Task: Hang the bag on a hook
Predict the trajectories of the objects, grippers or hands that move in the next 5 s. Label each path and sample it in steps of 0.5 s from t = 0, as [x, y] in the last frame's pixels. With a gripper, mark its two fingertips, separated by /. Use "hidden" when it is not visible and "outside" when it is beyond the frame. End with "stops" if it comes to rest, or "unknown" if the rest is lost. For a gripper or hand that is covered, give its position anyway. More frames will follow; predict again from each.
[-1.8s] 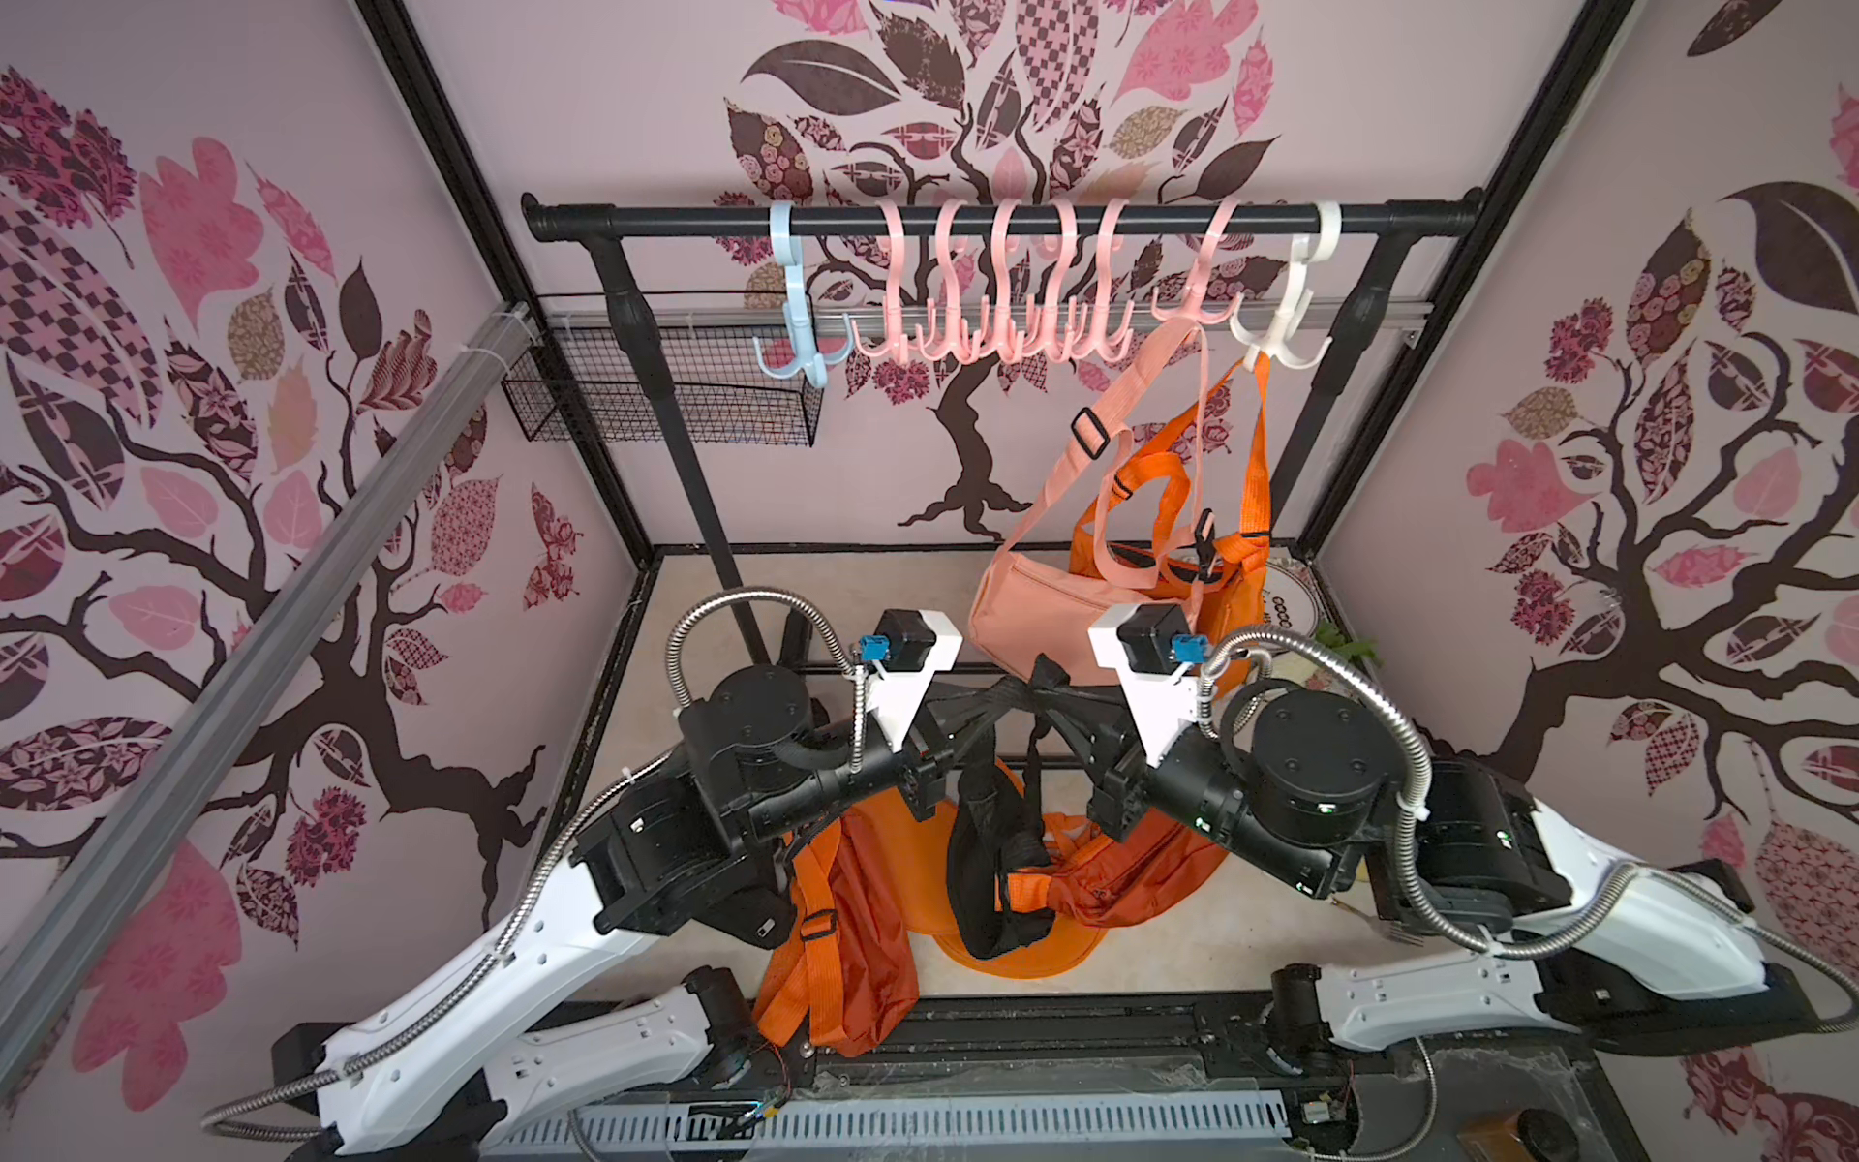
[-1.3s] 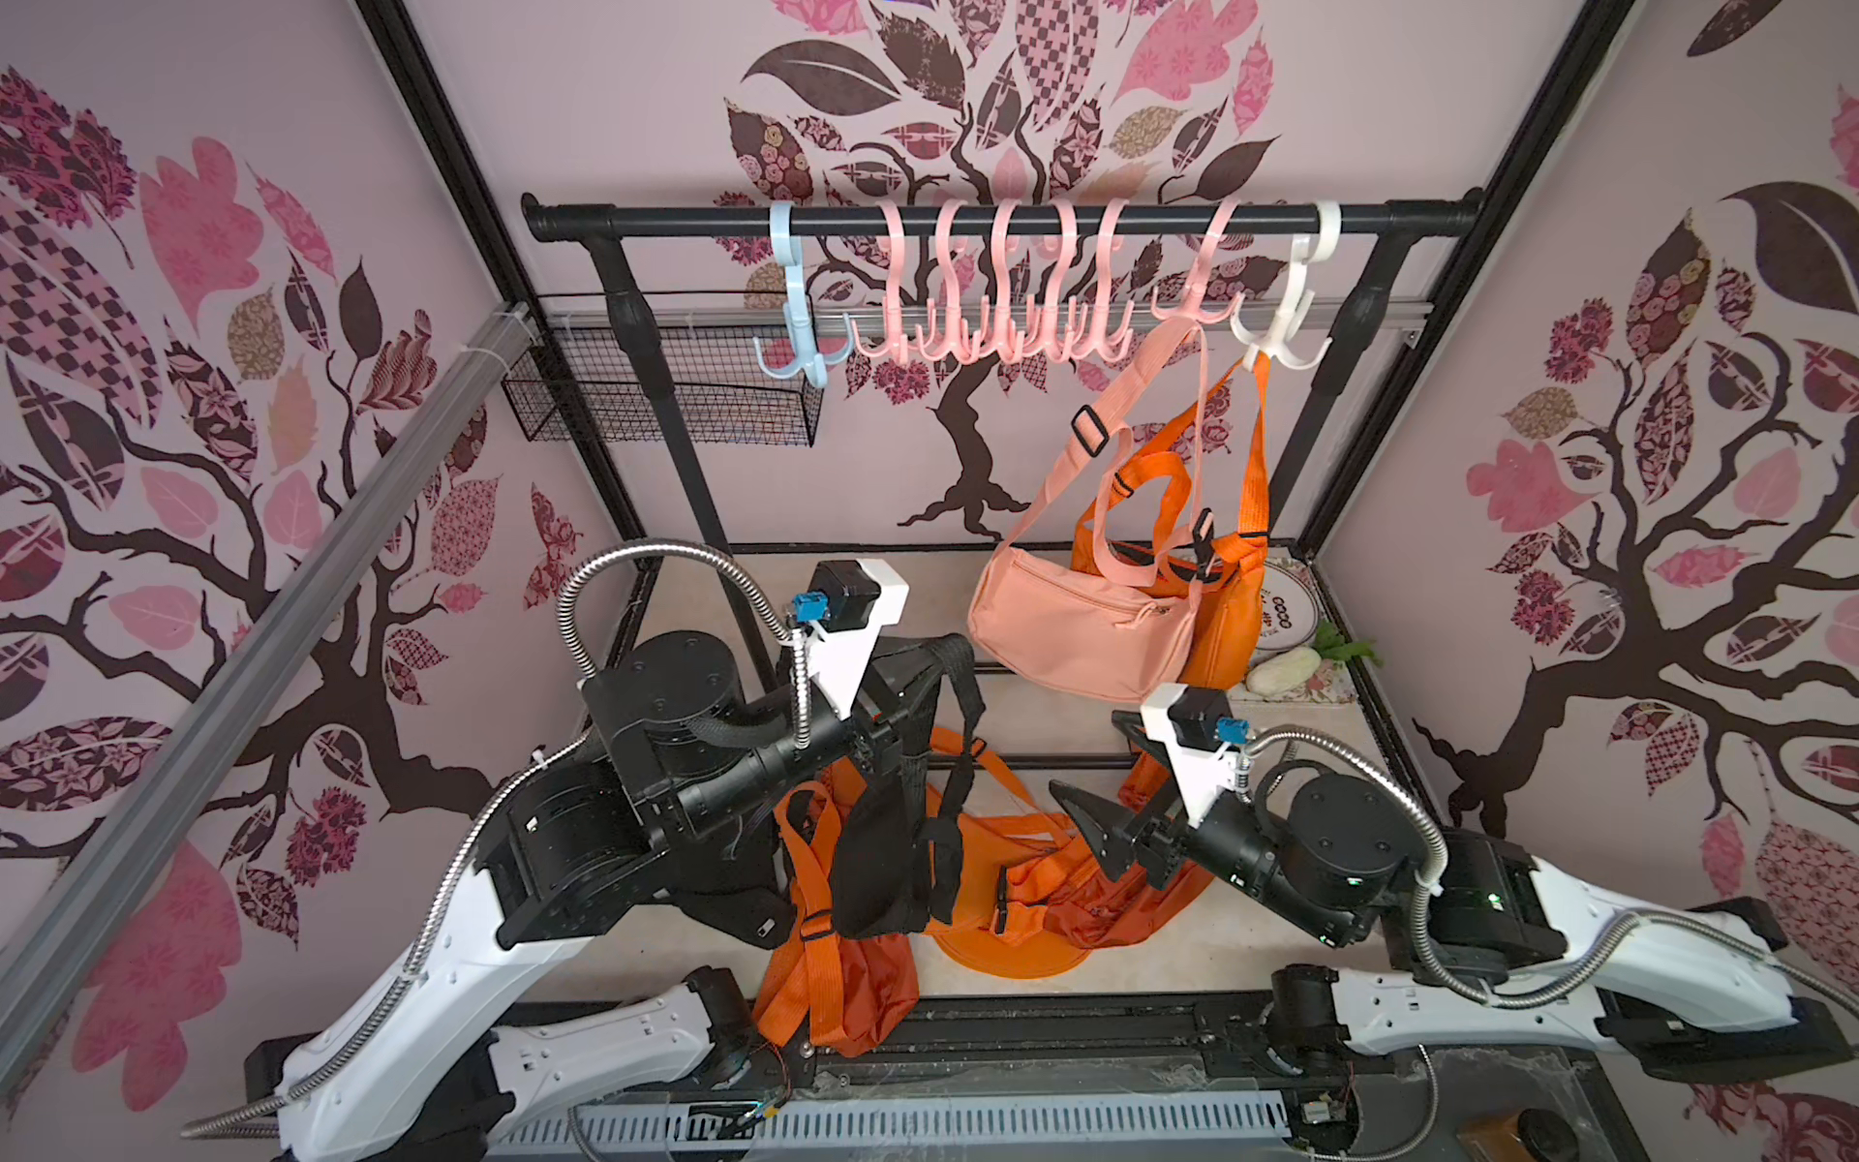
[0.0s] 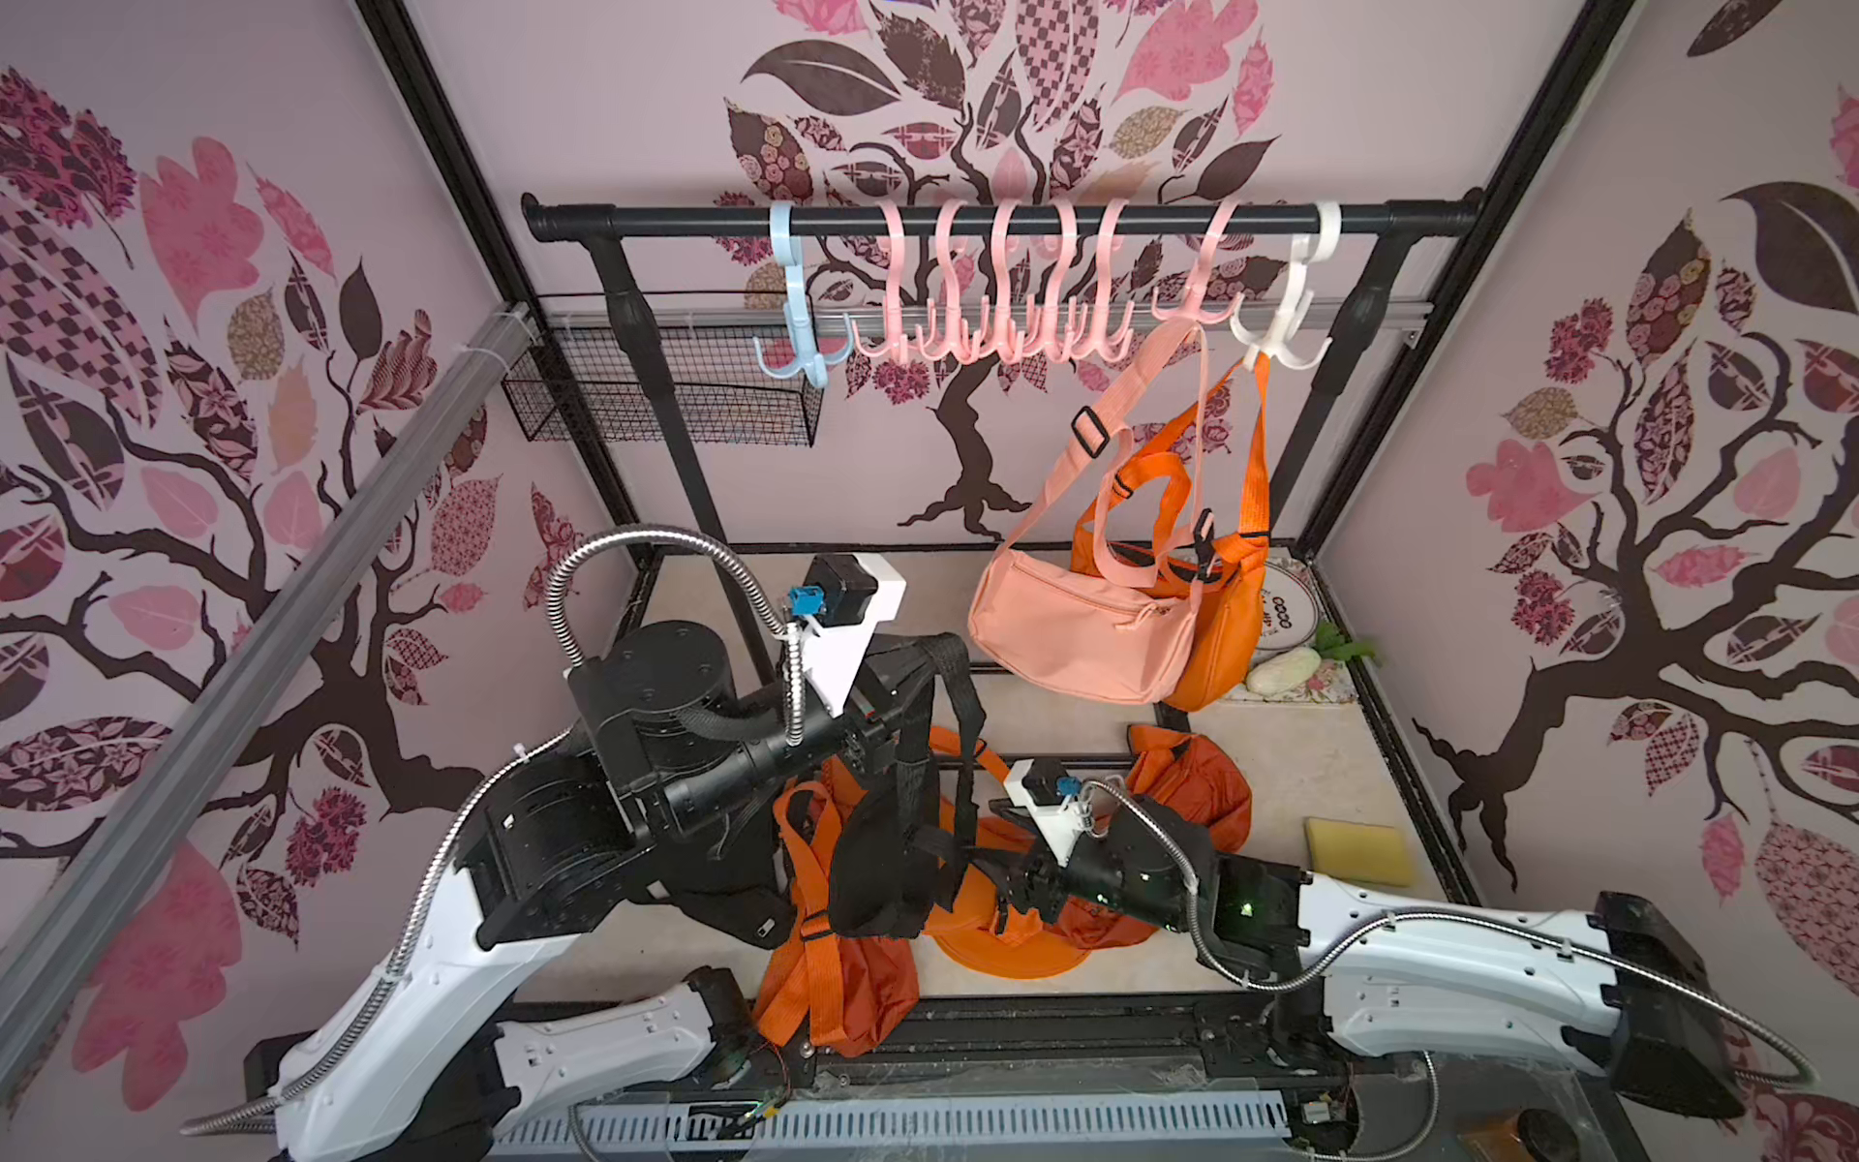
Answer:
black sling bag: [889, 842] [927, 848] [886, 784] [968, 707] [994, 680] [1013, 677] [1019, 682] [1004, 688] [1003, 693] stops
left gripper: [941, 645]/[947, 657] [924, 645]/[929, 657] [947, 555]/[959, 564] [993, 439]/[1005, 447] [1002, 390]/[1014, 399] [1016, 383]/[1028, 392] [1031, 399]/[1042, 407] [1038, 429]/[1049, 438] [1042, 448]/[1053, 457] [1024, 415]/[1035, 424] [1035, 415]/[1047, 424]
right gripper: [988, 805]/[959, 851] [988, 805]/[979, 819] [1118, 697]/[1110, 709] [1159, 387]/[1151, 401] [1175, 300]/[1165, 315] [1164, 286]/[1152, 300] [1141, 304]/[1129, 317] [1121, 348]/[1111, 360] [1139, 381]/[1128, 393] [1168, 382]/[1157, 394] [1166, 379]/[1154, 391]

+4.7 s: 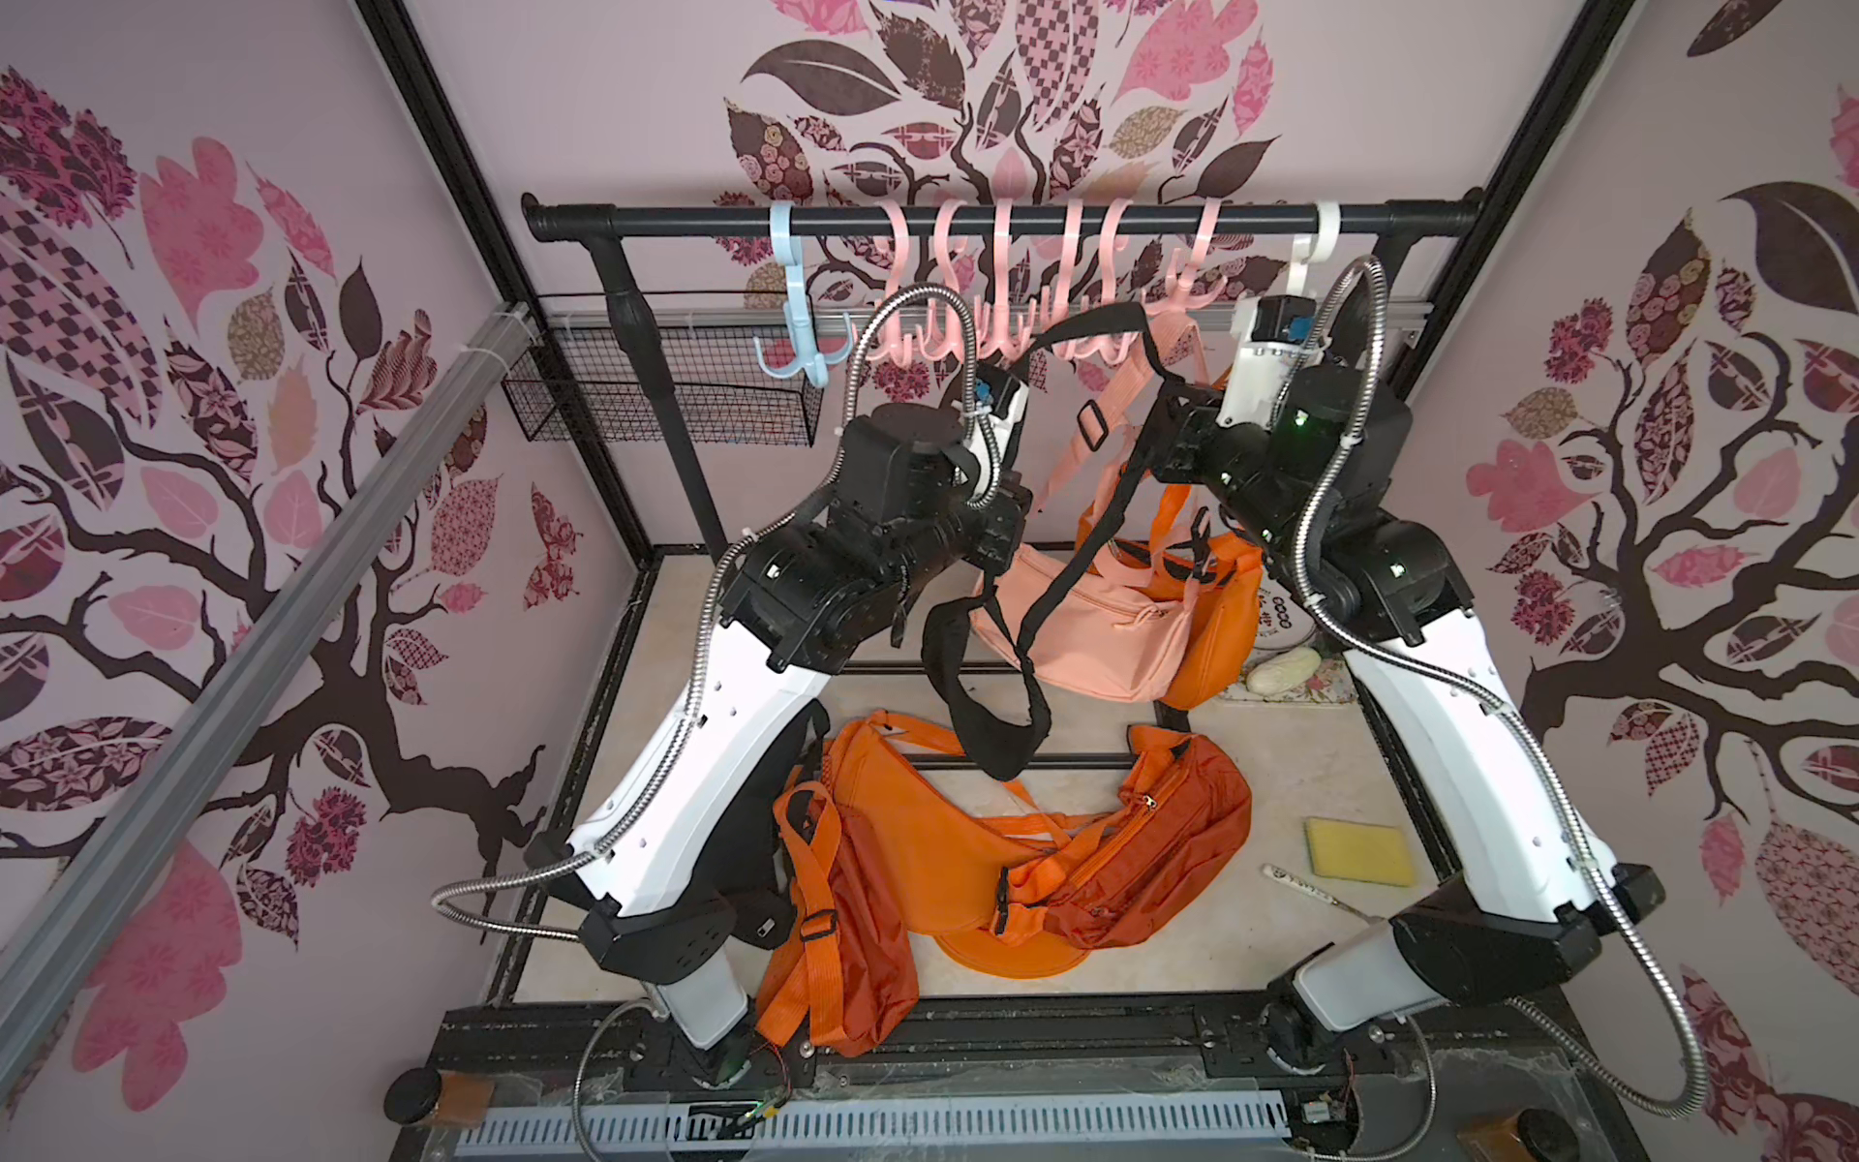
black sling bag: [988, 691] [1005, 709] [1031, 679] [1035, 676] [1036, 693] [1032, 698] [1009, 698] [1021, 718] [1083, 732] [1066, 726] [1078, 747]
left gripper: [1011, 392]/[1022, 401] [1051, 430]/[1063, 439] [1032, 390]/[1044, 399] [1035, 401]/[1046, 410] [1049, 429]/[1061, 437] [1051, 440]/[1062, 449] [1036, 422]/[1061, 444] [1053, 426]/[1088, 458] [1101, 450]/[1139, 485] [1162, 465]/[1197, 503] [1095, 500]/[1127, 549]
right gripper: [1176, 378]/[1165, 389] [1159, 381]/[1147, 392] [1197, 311]/[1186, 324] [1180, 288]/[1168, 302] [1132, 336]/[1120, 348] [1128, 378]/[1117, 390] [1127, 393]/[1115, 405] [1125, 394]/[1114, 406] [1124, 398]/[1112, 410] [1124, 398]/[1112, 410] [1107, 401]/[1098, 412]

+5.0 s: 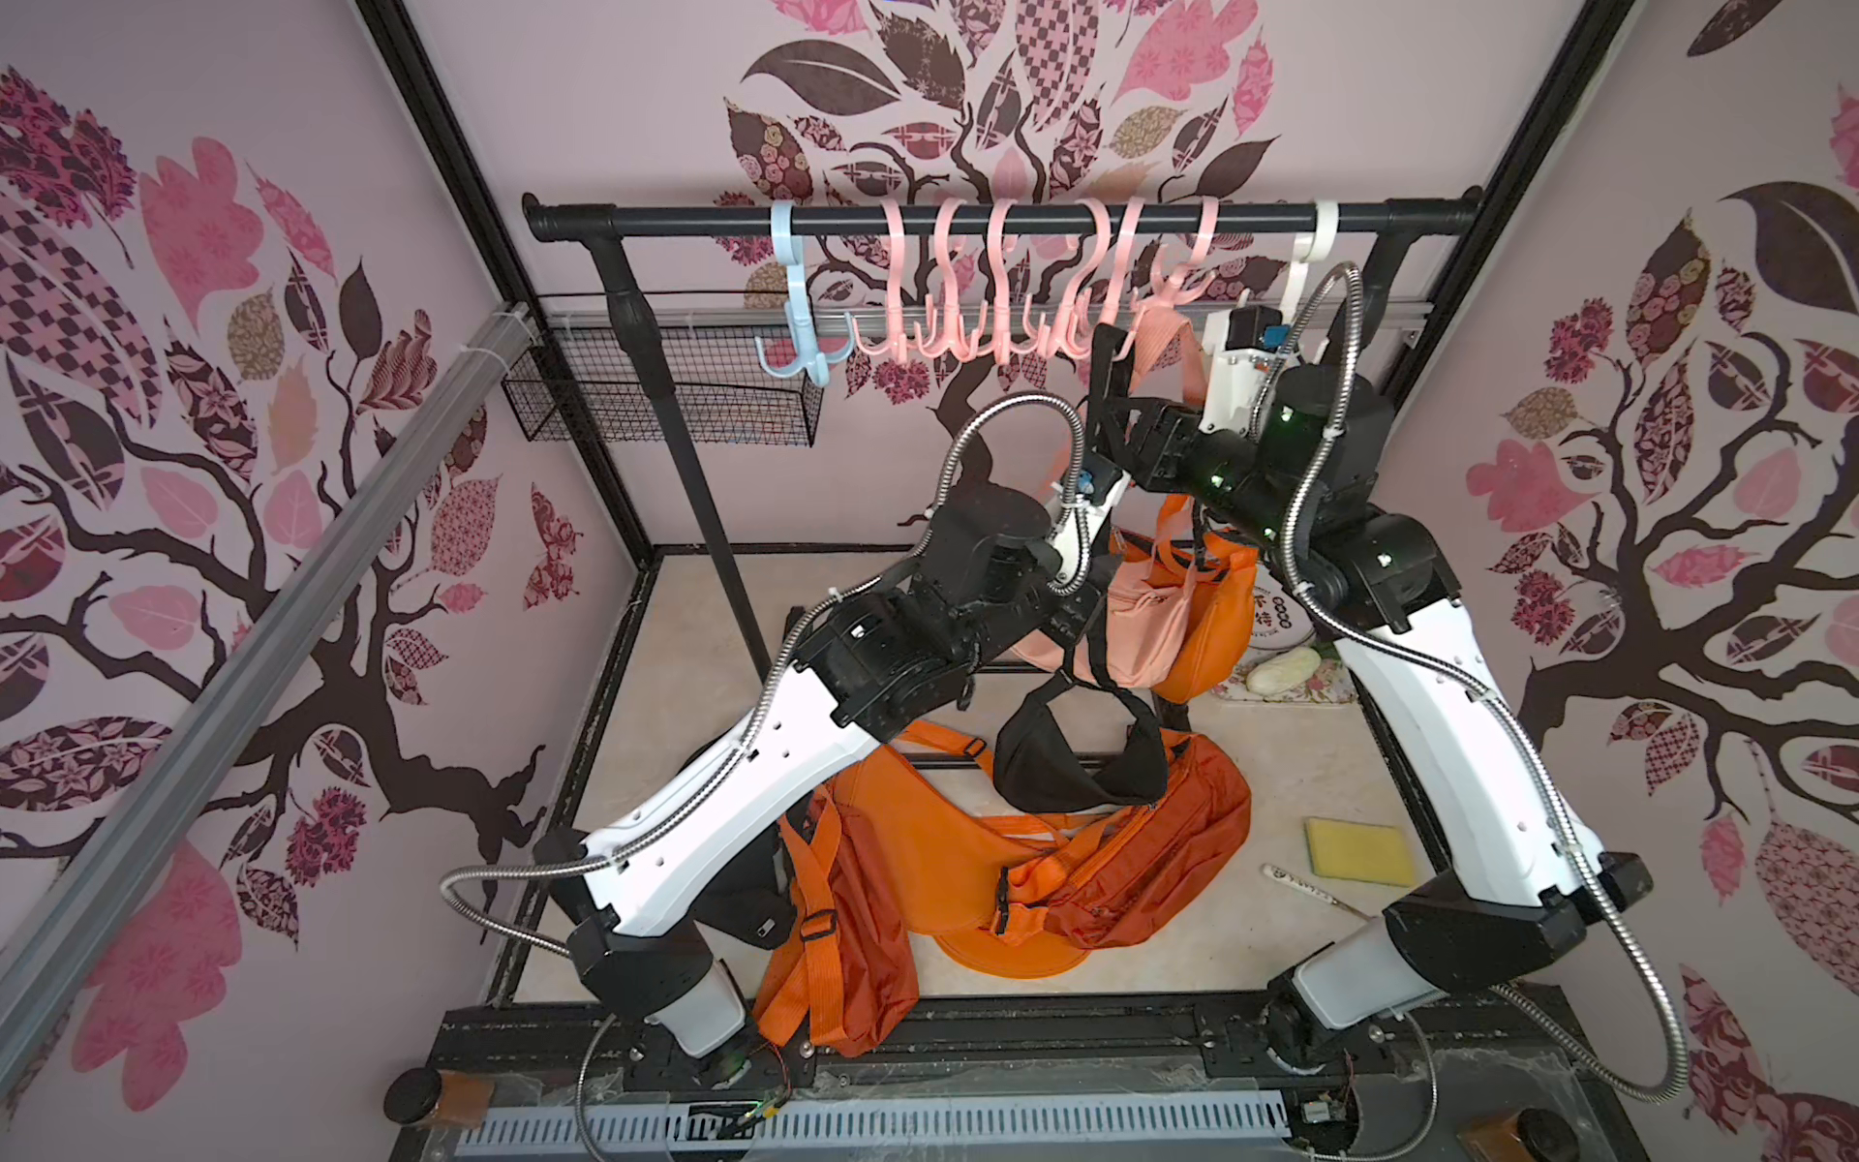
left gripper: [1095, 500]/[1127, 549] [948, 518]/[990, 559] [847, 568]/[892, 595] [813, 600]/[856, 620] [810, 604]/[854, 624] [810, 604]/[854, 625] [815, 604]/[859, 625] [821, 604]/[862, 627] [826, 606]/[867, 630] [831, 607]/[871, 633] [840, 607]/[884, 636]
right gripper: [1107, 401]/[1098, 413] [1138, 386]/[1131, 402] [1133, 415]/[1130, 447] [1099, 439]/[1104, 479] [1097, 443]/[1089, 463] [1117, 426]/[1105, 438] [1128, 421]/[1117, 433] [1130, 426]/[1121, 437] [1123, 432]/[1113, 444] [1115, 439]/[1104, 450] [1171, 431]/[1159, 443]

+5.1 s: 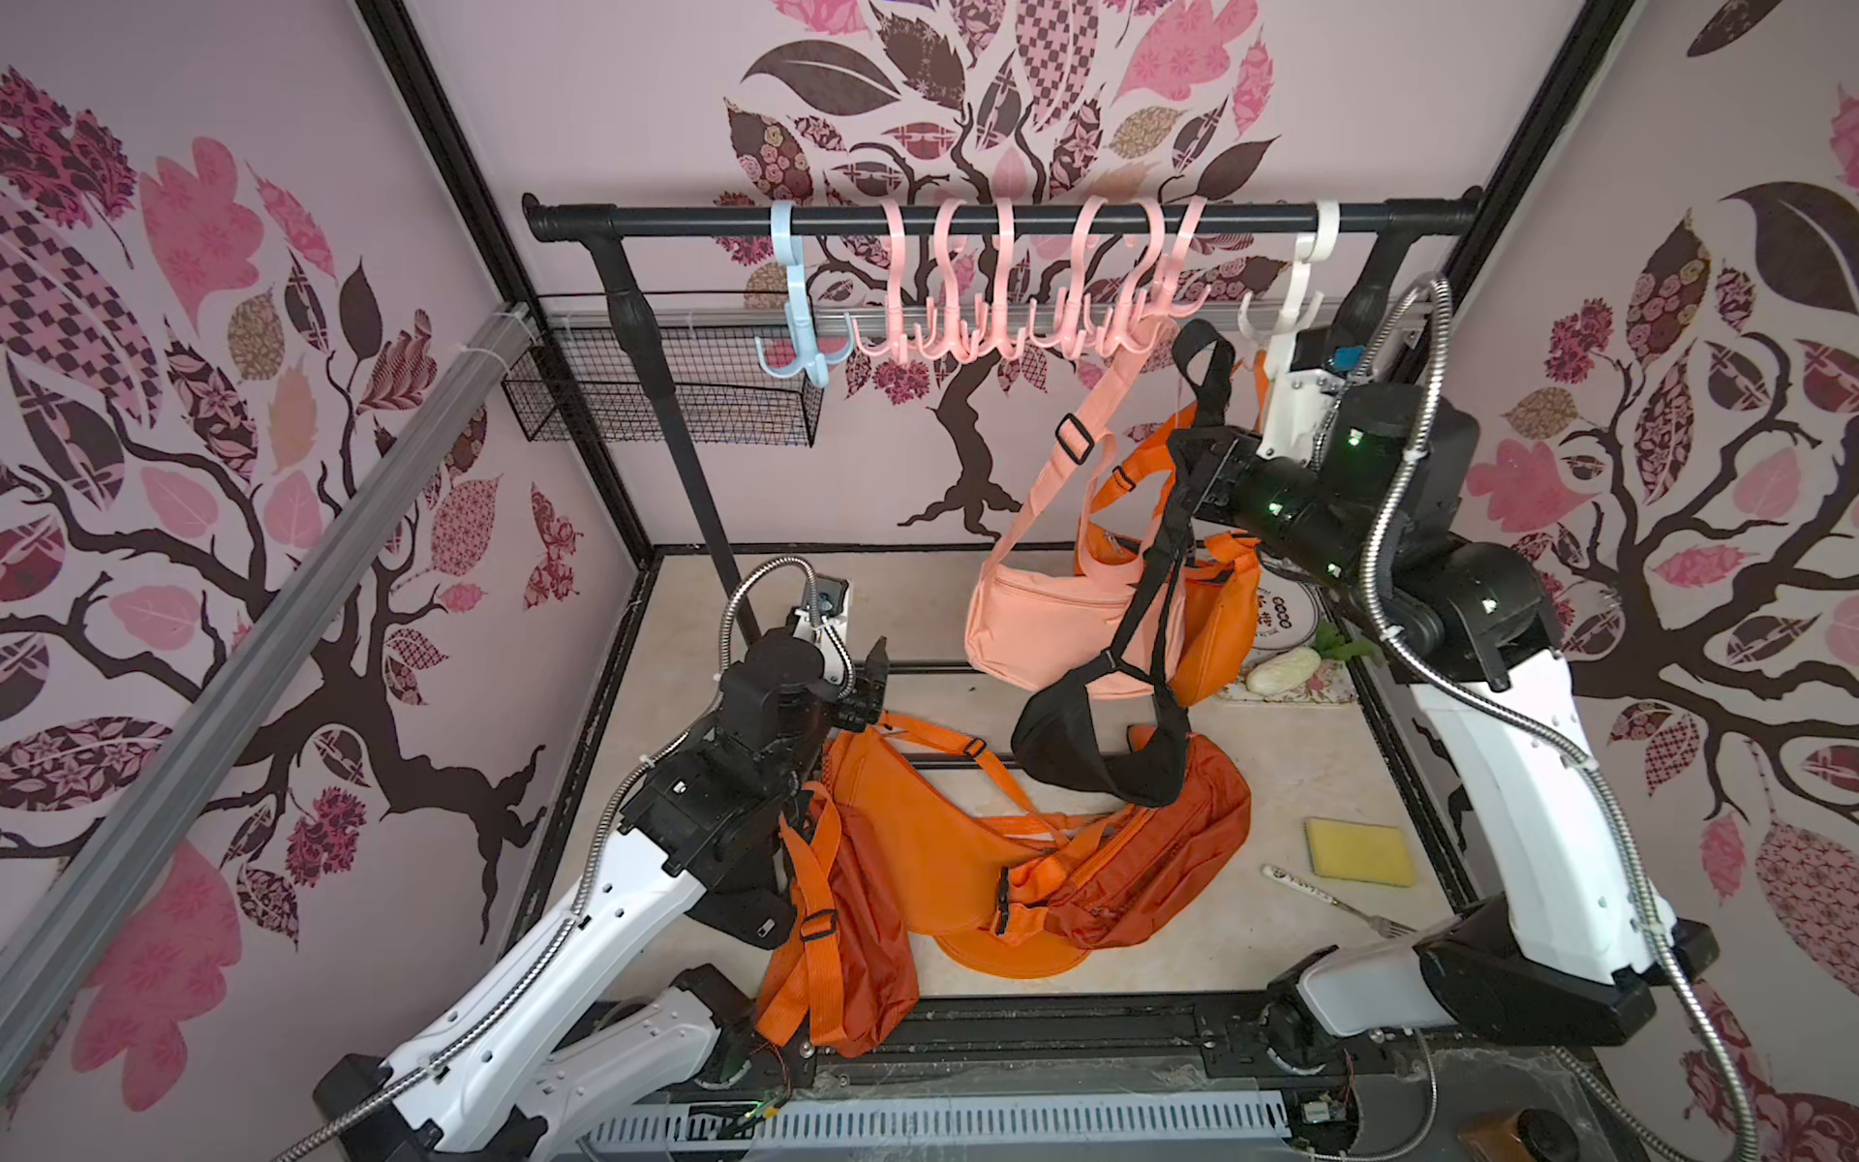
black sling bag: [1098, 735] [1112, 720] [1105, 719] [1105, 723] [1107, 761] [1107, 783] [1113, 783] [1100, 787] [1065, 797] [1031, 807] [1012, 791]
left gripper: [842, 607]/[886, 636] [869, 564]/[915, 593] [879, 567]/[926, 596] [900, 566]/[951, 596] [977, 554]/[1035, 593] [1040, 612]/[1084, 662] [1081, 704]/[1116, 753] [1097, 714]/[1124, 755] [1078, 687]/[1098, 715] [1059, 659]/[1071, 675] [1042, 659]/[1049, 671]
right gripper: [1182, 430]/[1171, 442] [1136, 398]/[1124, 410] [1163, 398]/[1151, 410] [1182, 414]/[1170, 426] [1157, 506]/[1147, 518] [1152, 549]/[1143, 561] [1156, 550]/[1148, 562] [1156, 560]/[1148, 572] [1150, 579]/[1143, 594] [1144, 599]/[1138, 616] [1132, 651]/[1119, 675]

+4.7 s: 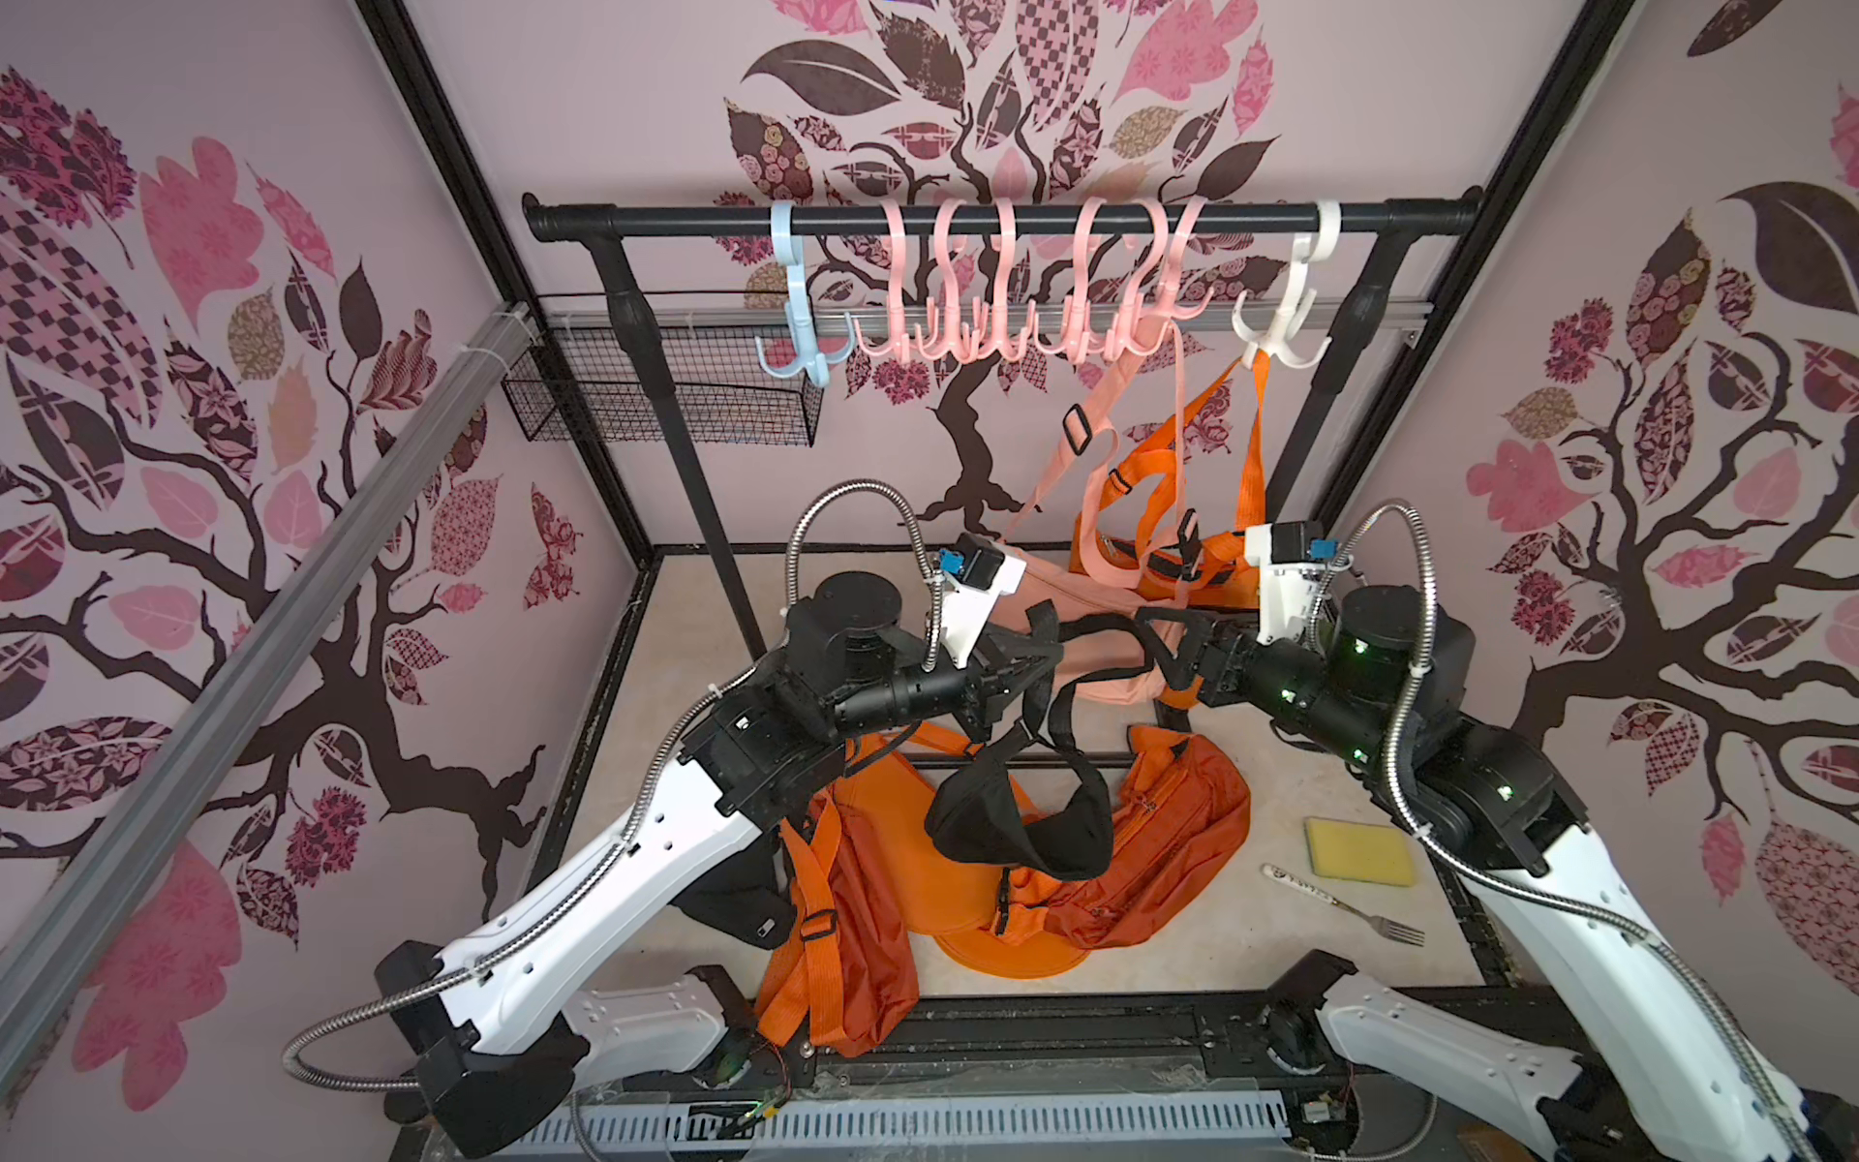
black sling bag: [1017, 810] [1009, 778] [995, 832] [1008, 817] [1020, 810] [1062, 804] [1094, 816] [1096, 814] [1082, 821] [1095, 783] [1105, 725]
left gripper: [1051, 648]/[1060, 659] [1035, 667]/[1041, 678] [1039, 688]/[1045, 700] [1032, 704]/[1038, 716] [970, 729]/[990, 766] [983, 715]/[1009, 755] [1059, 688]/[1079, 710] [1081, 706]/[1092, 718] [1076, 700]/[1085, 709] [1069, 610]/[1078, 620] [1076, 487]/[1086, 498]
right gripper: [1142, 607]/[1136, 625] [1125, 681]/[1109, 709] [1089, 675]/[1079, 694] [1094, 679]/[1085, 691] [1110, 628]/[1102, 639] [1124, 594]/[1118, 606] [1131, 598]/[1125, 610] [1133, 606]/[1127, 618] [1135, 616]/[1132, 628] [1144, 552]/[1142, 564] [1152, 447]/[1149, 459]

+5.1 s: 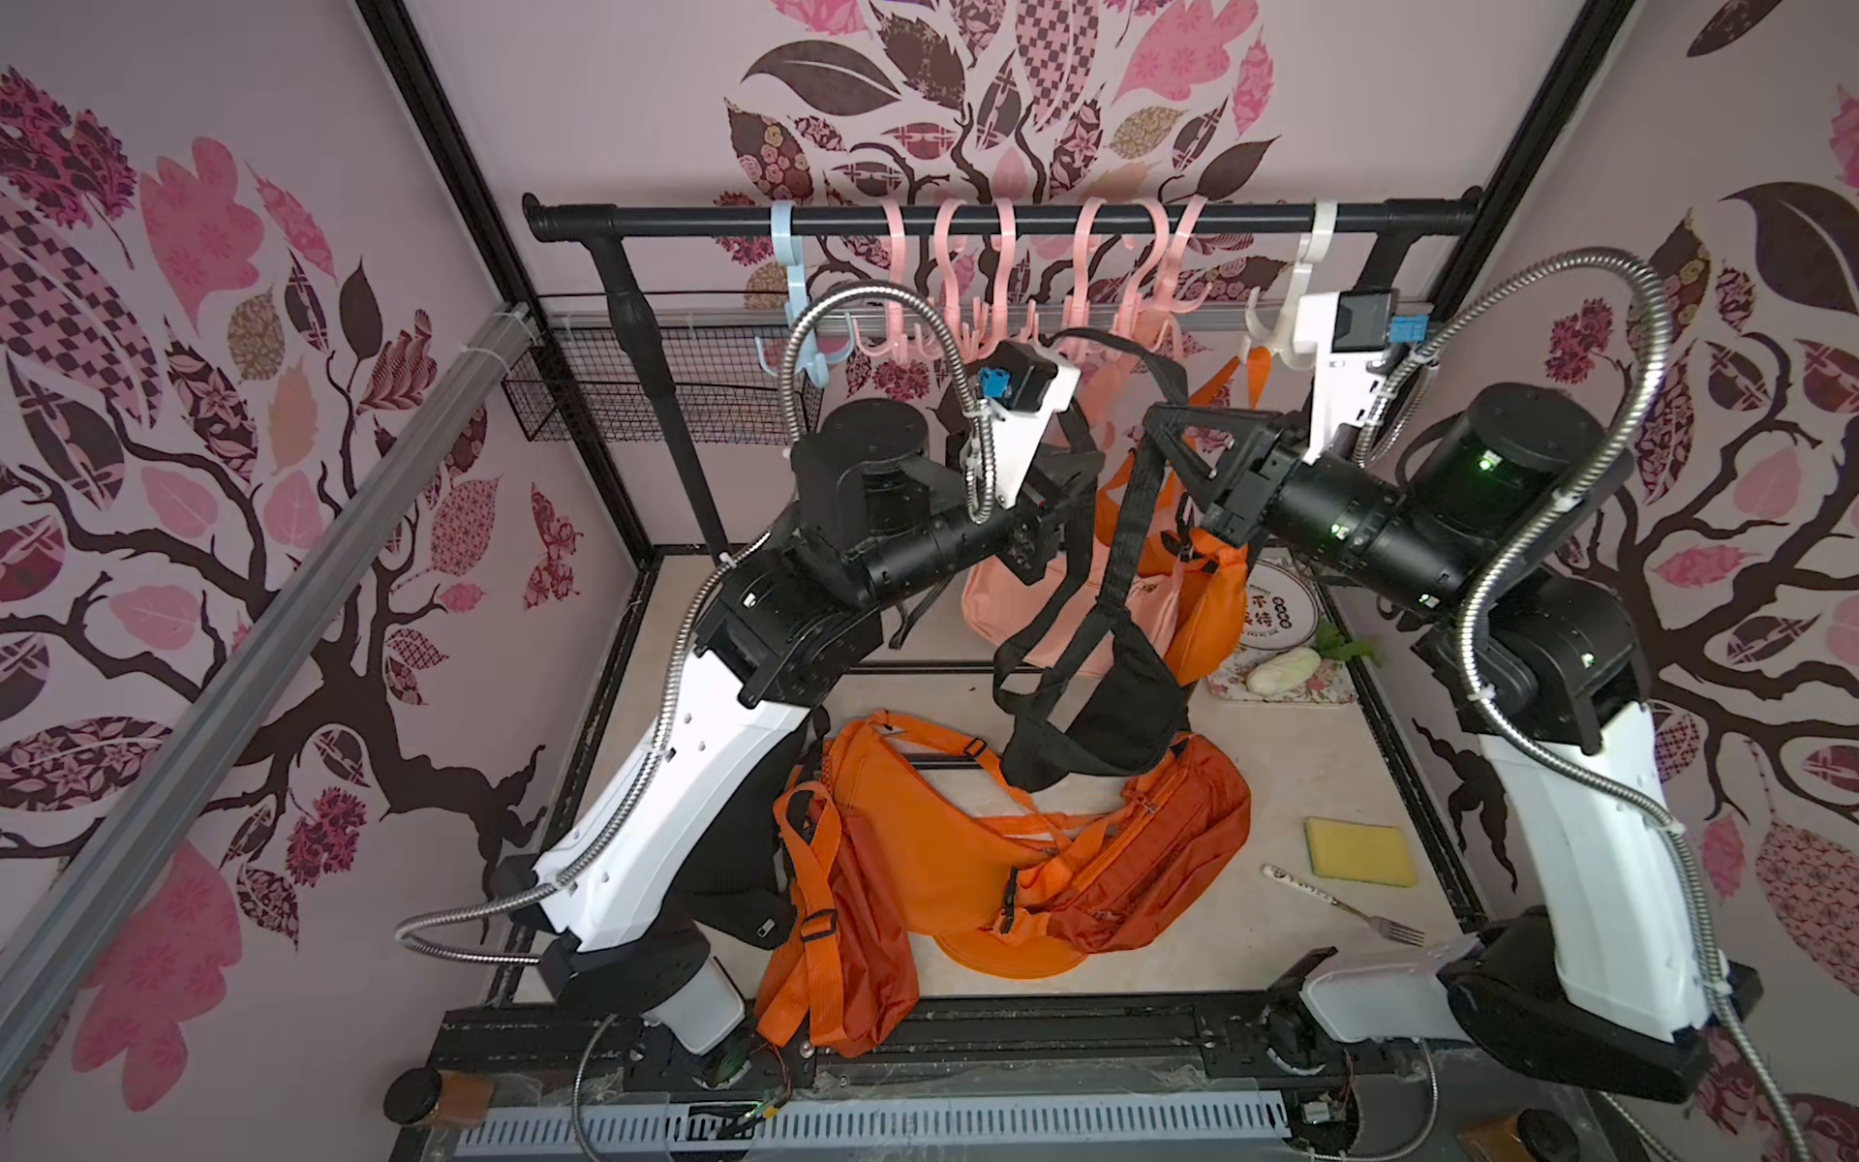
black sling bag: [1098, 709] [1089, 671] [1078, 644] [1073, 646] [1082, 665] [1099, 673] [1087, 700] [1066, 721] stops
pink plastic hook: [1139, 288] [1139, 288] [1139, 288] [1147, 288] [1169, 288] [1202, 288] [1187, 288] stops
left gripper: [1089, 450]/[1101, 462] [1098, 441]/[1110, 451] [1105, 432]/[1117, 441] [1109, 437]/[1121, 446] [1114, 463]/[1126, 471] [1101, 474]/[1119, 489] [1028, 524]/[1068, 550] [891, 637]/[932, 657] [818, 697]/[861, 705] stops
right gripper: [1150, 410]/[1147, 421] [1156, 359]/[1151, 370] [1155, 325]/[1150, 336] [1152, 346]/[1146, 357] [1155, 411]/[1150, 423] [1202, 421]/[1193, 433] [1198, 458]/[1190, 473] [1169, 619]/[1157, 638] [1069, 817]/[1044, 844] [1052, 820]/[1036, 850] [1043, 825]/[1031, 857]

